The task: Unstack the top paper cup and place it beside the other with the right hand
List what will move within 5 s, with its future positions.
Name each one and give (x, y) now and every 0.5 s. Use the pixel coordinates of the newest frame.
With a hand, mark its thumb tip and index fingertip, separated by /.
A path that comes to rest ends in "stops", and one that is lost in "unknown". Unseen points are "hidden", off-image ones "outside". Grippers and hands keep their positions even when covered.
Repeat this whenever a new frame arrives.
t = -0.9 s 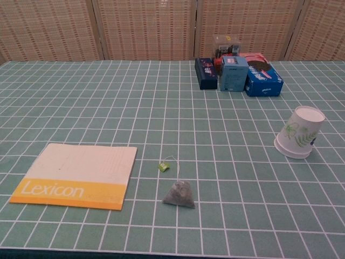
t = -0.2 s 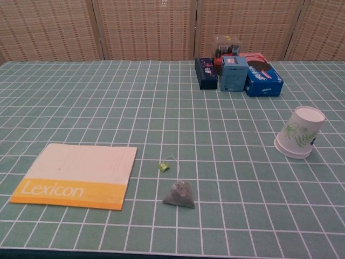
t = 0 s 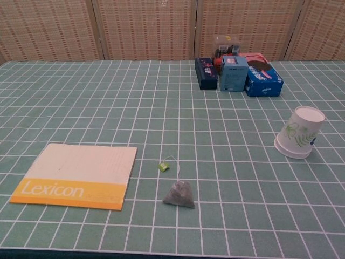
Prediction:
paper cup with green leaf print: (301, 131) (301, 131) (301, 131) (301, 131) (301, 131) (301, 131) (300, 130) (303, 122) (314, 105) (339, 95) hidden
right robot hand: outside outside (344, 113)/(321, 78) (340, 121)/(312, 86) (334, 127)/(304, 93) (327, 128)/(300, 99) (319, 127)/(298, 106) (320, 119)/(300, 101) (328, 103)/(307, 84) outside outside

